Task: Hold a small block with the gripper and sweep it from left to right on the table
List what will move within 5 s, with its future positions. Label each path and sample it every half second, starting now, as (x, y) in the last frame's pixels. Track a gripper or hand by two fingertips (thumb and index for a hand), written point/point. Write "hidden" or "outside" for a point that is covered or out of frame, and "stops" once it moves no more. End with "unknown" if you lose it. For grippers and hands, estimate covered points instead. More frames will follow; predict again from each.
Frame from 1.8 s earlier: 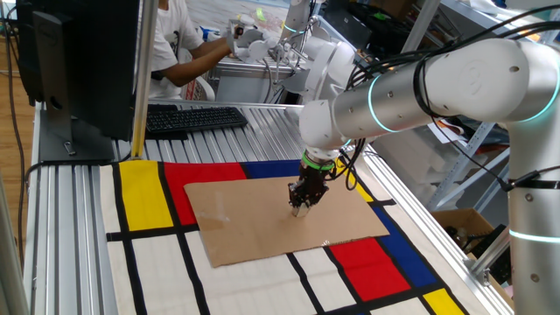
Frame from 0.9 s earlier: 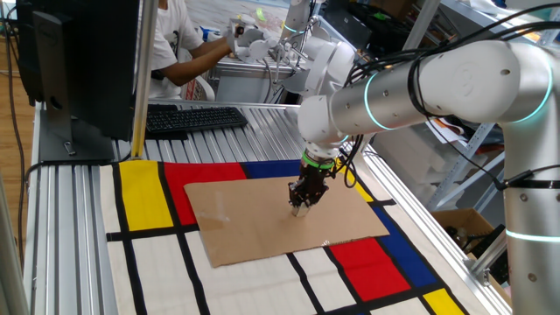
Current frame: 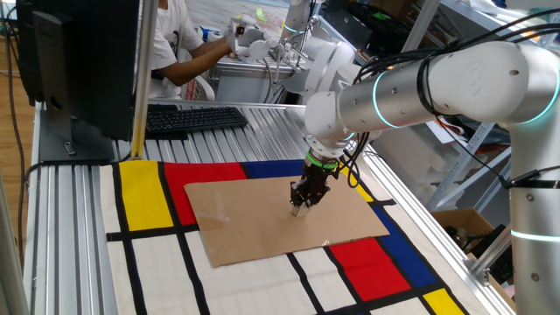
small wooden block: (301, 210) (301, 210) (298, 209) (295, 210) (290, 211) (284, 213) (278, 216) (273, 217) (269, 219) (263, 220) (260, 223)
human hand: (237, 34)/(241, 30) (237, 34)/(241, 30) (235, 34)/(239, 30) (232, 33)/(236, 29) (229, 33)/(232, 29) (223, 32)/(227, 28) (218, 32)/(222, 28) (213, 33)/(216, 29) (210, 33)/(213, 28) (206, 32)/(210, 28) (203, 32)/(207, 28)
gripper: (296, 214)/(304, 213) (296, 214)/(304, 213) (294, 213)/(301, 213) (290, 214)/(298, 214) (285, 215)/(293, 215) (279, 217)/(287, 217) (274, 219)/(282, 219) (268, 221)/(276, 221) (263, 223)/(271, 223) (258, 225)/(267, 225) (254, 226)/(263, 227)

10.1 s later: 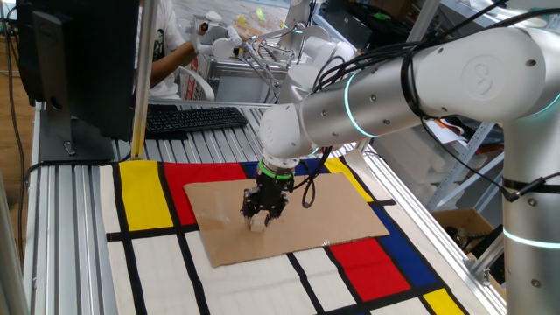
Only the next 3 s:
human hand: (201, 31)/(205, 26) (201, 31)/(205, 26) (203, 29)/(206, 23) (206, 23)/(210, 17) (210, 19)/(215, 13) (217, 18)/(221, 12) (220, 18)/(225, 11)
gripper: (251, 226)/(261, 227) (245, 225)/(269, 225) (246, 221)/(273, 221) (253, 214)/(280, 215) (259, 212)/(281, 212) (267, 209)/(282, 210) (286, 204)/(286, 204)

